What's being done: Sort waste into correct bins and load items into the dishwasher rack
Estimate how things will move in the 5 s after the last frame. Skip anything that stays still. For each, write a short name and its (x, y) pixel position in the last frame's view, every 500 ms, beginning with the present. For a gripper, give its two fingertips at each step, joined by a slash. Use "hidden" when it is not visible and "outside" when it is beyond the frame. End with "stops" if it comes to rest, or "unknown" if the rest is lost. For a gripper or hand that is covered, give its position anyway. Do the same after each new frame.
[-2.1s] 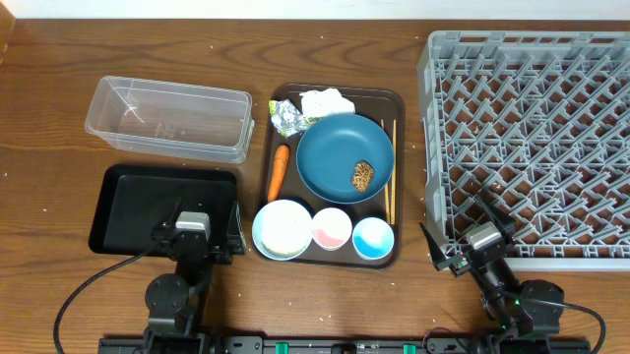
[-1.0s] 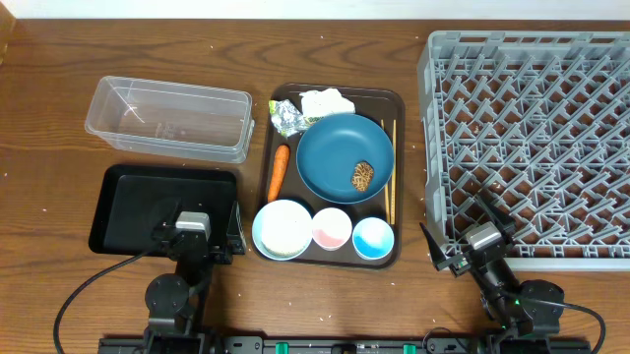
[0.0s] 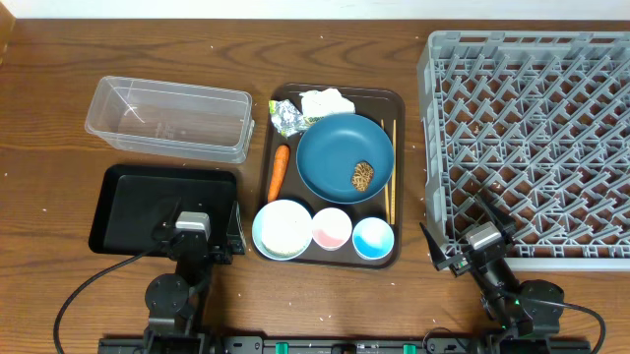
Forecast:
robot's left gripper: (183, 201)/(235, 204) (183, 201)/(235, 204) (181, 201)/(233, 203) (181, 201)/(233, 203) (181, 201)/(233, 203) (181, 201)/(233, 203) (181, 201)/(233, 203) (191, 197)/(241, 202) (182, 182)/(236, 185) (217, 158)/(264, 153) (261, 205)/(307, 214)
robot's right gripper: (423, 223)/(472, 195) (423, 223)/(472, 195) (423, 223)/(472, 195) (423, 223)/(472, 195) (423, 223)/(472, 195) (423, 223)/(472, 195) (423, 223)/(472, 195) (424, 220)/(474, 193) (440, 204)/(492, 181) (420, 169)/(461, 160) (418, 167)/(458, 163)

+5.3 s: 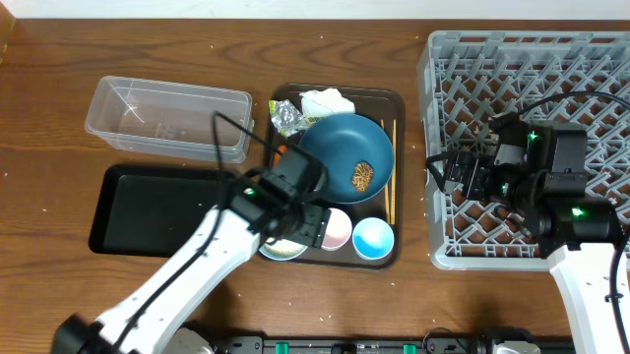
pink cup: (332, 228) (334, 235) (321, 207) (328, 194) (339, 184) (376, 170) (486, 153) (563, 164) (558, 192) (552, 207) (554, 209)
robot's left gripper: (290, 219)/(323, 230) (318, 231)/(320, 232) (303, 204)/(305, 205) (318, 163)/(318, 163) (327, 176)/(327, 176) (312, 162)/(326, 168) (299, 153)/(314, 158) (299, 154)/(314, 158) (299, 155)/(314, 159) (299, 160)/(317, 167) (321, 204)/(352, 220)
robot's right gripper: (430, 160)/(473, 166) (431, 168)/(474, 176) (430, 171)/(470, 178) (384, 183)/(388, 156) (346, 206)/(346, 174) (359, 190)/(366, 174) (512, 157)/(535, 165) (558, 168)/(578, 183) (550, 194)/(569, 211) (538, 184)/(569, 213) (511, 160)/(541, 181)

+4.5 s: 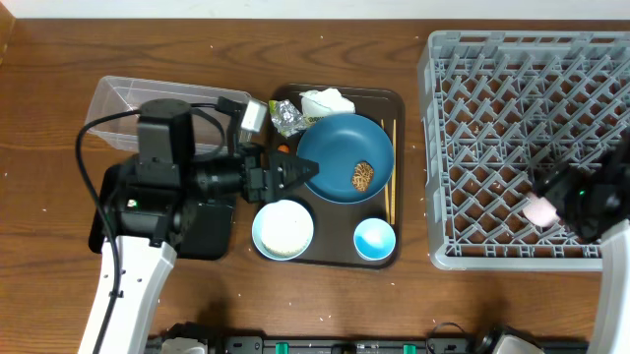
light blue cup: (374, 239) (374, 239) (372, 237) (361, 209) (344, 167) (340, 180) (339, 188) (348, 179) (368, 175) (461, 162) (553, 149)
robot's left gripper: (300, 162)/(318, 169) (322, 208)/(354, 225) (343, 216)/(362, 225) (347, 219)/(349, 219) (328, 155)/(329, 155) (331, 167)/(332, 167) (334, 172)/(334, 173) (338, 161)/(338, 161) (341, 164)/(341, 165) (333, 148)/(340, 165) (314, 134)/(323, 147)
robot's right gripper: (539, 179)/(570, 209) (511, 161)/(540, 181) (507, 164)/(537, 185) (505, 169)/(536, 188) (432, 170)/(455, 160) (364, 201)/(376, 166) (359, 225)/(366, 178) (358, 247)/(356, 195) (353, 216)/(358, 163) (366, 195)/(378, 166) (538, 161)/(568, 175)

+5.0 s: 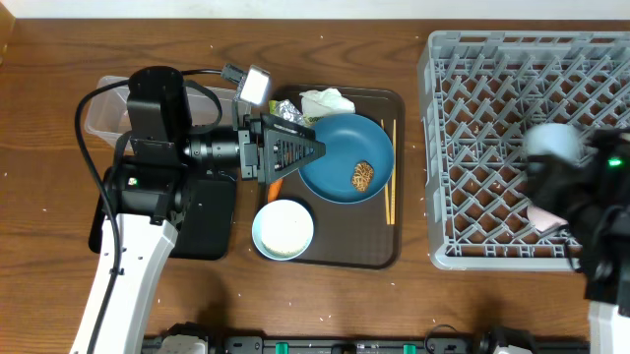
light blue cup: (553, 149) (620, 191) (617, 201) (604, 205) (603, 206) hidden hidden hidden hidden hidden hidden
orange carrot: (279, 173) (279, 173) (279, 173) (279, 173) (279, 173) (279, 173) (279, 173) (278, 173) (276, 174) (230, 184) (178, 216)
robot's left gripper: (314, 134)/(323, 147) (314, 135)/(323, 147) (314, 135)/(323, 147) (313, 135)/(322, 147) (287, 179)/(320, 181) (254, 188)/(296, 194) (268, 166)/(290, 168) (267, 175)/(284, 176) (271, 177)/(281, 178) (220, 179)/(230, 177) (164, 231)/(170, 224)
robot's right gripper: (538, 161)/(568, 175) (615, 182)/(626, 209) (621, 186)/(620, 219) (622, 168)/(617, 206) (510, 130)/(536, 145) (445, 152)/(481, 155) (444, 153)/(480, 157) (444, 159)/(478, 162) (444, 159)/(478, 162) (445, 155)/(479, 159) (446, 152)/(480, 155)

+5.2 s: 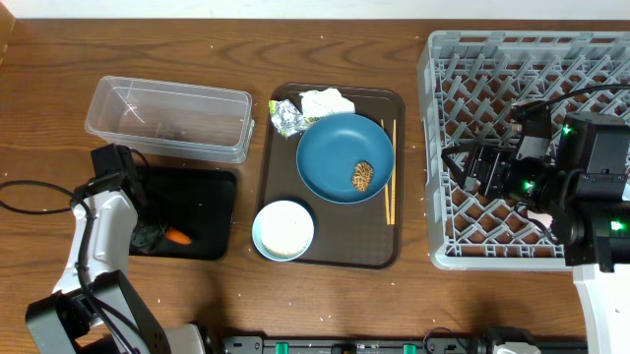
orange carrot: (157, 228) (167, 230) (163, 237) (159, 249) hidden hidden (159, 249) hidden hidden (159, 249) (159, 249)
silver and yellow foil wrapper: (293, 118) (293, 118) (293, 118) (293, 118) (293, 118) (293, 118) (290, 117) (290, 117) (287, 110) (247, 101) (216, 108)
robot's left gripper: (158, 238)/(170, 219) (170, 188)/(196, 166) (257, 103)/(297, 113) (269, 90)/(306, 100) (279, 103)/(293, 107) (286, 96)/(287, 96) (268, 84)/(300, 94) (283, 108)/(290, 111) (280, 94)/(281, 94) (218, 87)/(219, 88) (169, 94)/(178, 94)

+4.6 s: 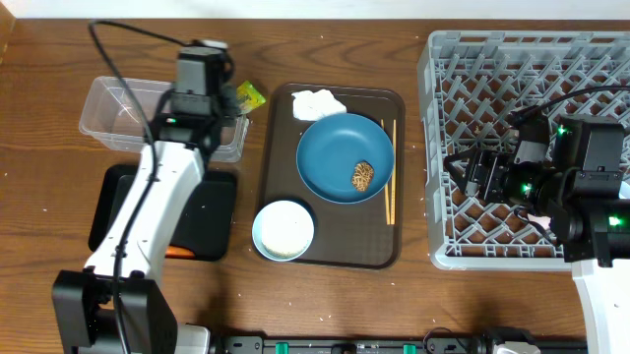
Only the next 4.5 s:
silver and yellow foil wrapper: (237, 99) (211, 110) (205, 122) stops
crumpled white napkin: (318, 105) (318, 105) (318, 105) (318, 105) (318, 105) (318, 105) (318, 105) (322, 108) (321, 112) (278, 100)
dark blue plate: (345, 158) (345, 158) (345, 158) (345, 158) (345, 161) (343, 167) (343, 168) (344, 172) (346, 179) (346, 180)
brown morel mushroom: (362, 176) (362, 176) (362, 176) (362, 176) (362, 178) (362, 182) (362, 182) (364, 185) (367, 190) (367, 191)
robot's left gripper: (201, 92)/(202, 92) (162, 94)/(184, 94) (261, 81)/(285, 88) (332, 147)/(333, 147) (334, 191)/(335, 192) (340, 204)/(342, 205) (298, 78)/(326, 85) (299, 101)/(328, 109) (312, 111)/(313, 111) (270, 90)/(271, 91)

